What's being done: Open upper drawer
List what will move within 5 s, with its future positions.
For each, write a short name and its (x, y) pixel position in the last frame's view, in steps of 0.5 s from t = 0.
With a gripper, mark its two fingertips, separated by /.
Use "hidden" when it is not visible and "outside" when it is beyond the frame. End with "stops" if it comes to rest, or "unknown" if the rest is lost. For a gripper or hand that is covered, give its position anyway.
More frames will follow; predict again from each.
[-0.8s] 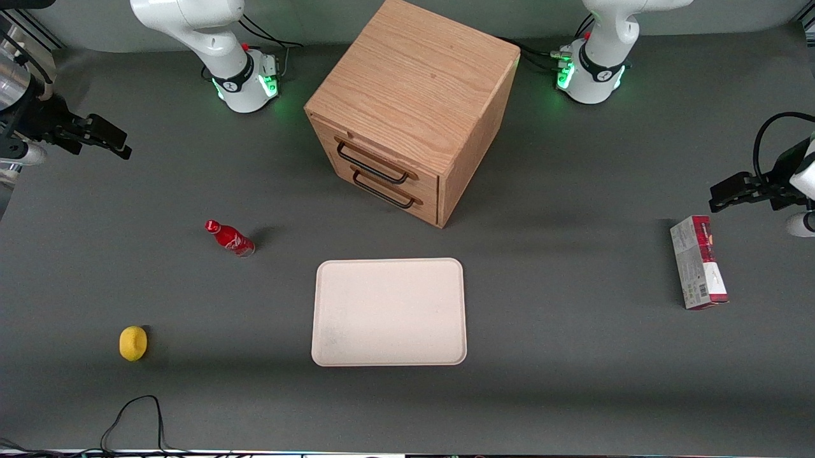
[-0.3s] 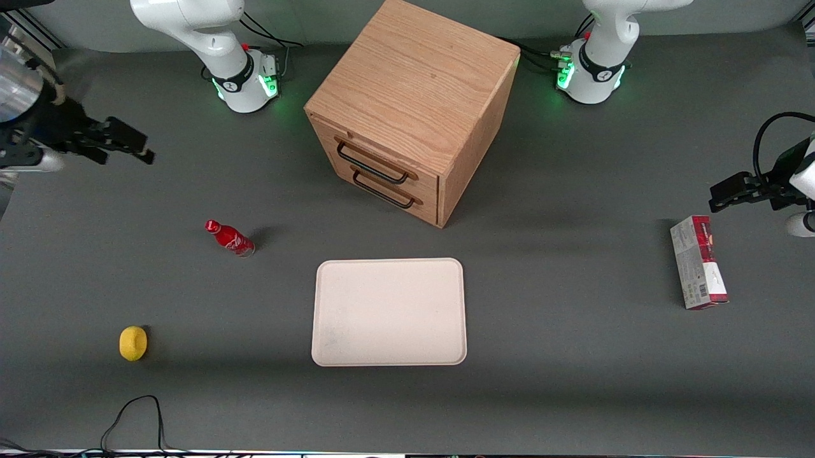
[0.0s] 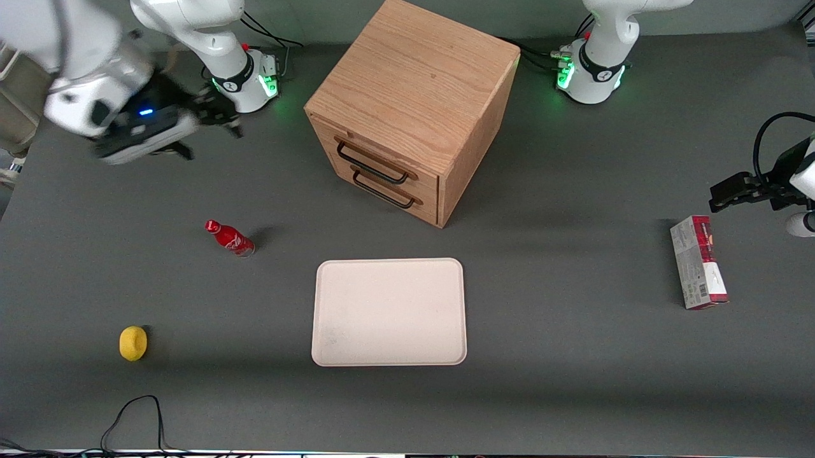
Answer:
wooden upper drawer with black handle: (411, 114) (411, 114) (411, 114) (411, 114) (411, 114) (411, 114) (411, 114) (411, 114) (408, 119) (395, 137) (377, 166)
gripper: (190, 156)/(235, 136) (300, 147)/(337, 115) (332, 165)/(358, 128) (349, 189)/(368, 151) (350, 205)/(366, 168) (350, 206)/(366, 169) (350, 206)/(365, 169) (355, 201)/(368, 163) (355, 205)/(369, 167) (340, 231)/(354, 194) (313, 262)/(332, 225)

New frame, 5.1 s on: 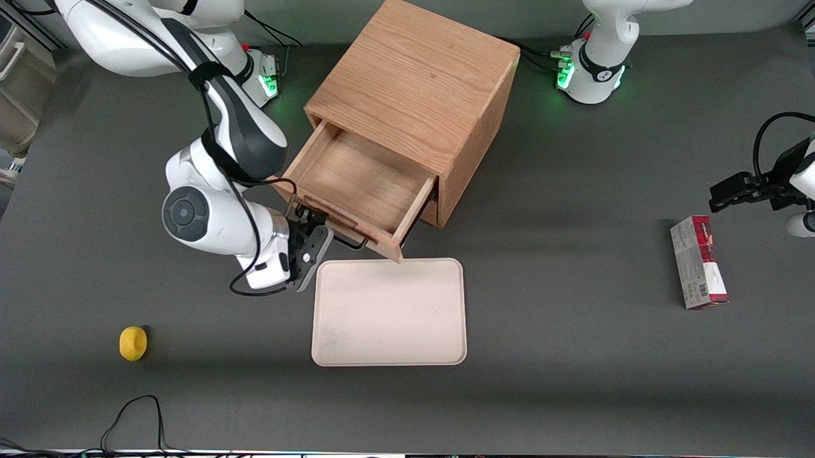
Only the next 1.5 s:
wooden upper drawer with black handle: (373, 172) (345, 211) stops
gripper: (308, 267)/(328, 231) (254, 299)/(281, 263) (192, 280)/(229, 250) (131, 225)/(177, 215)

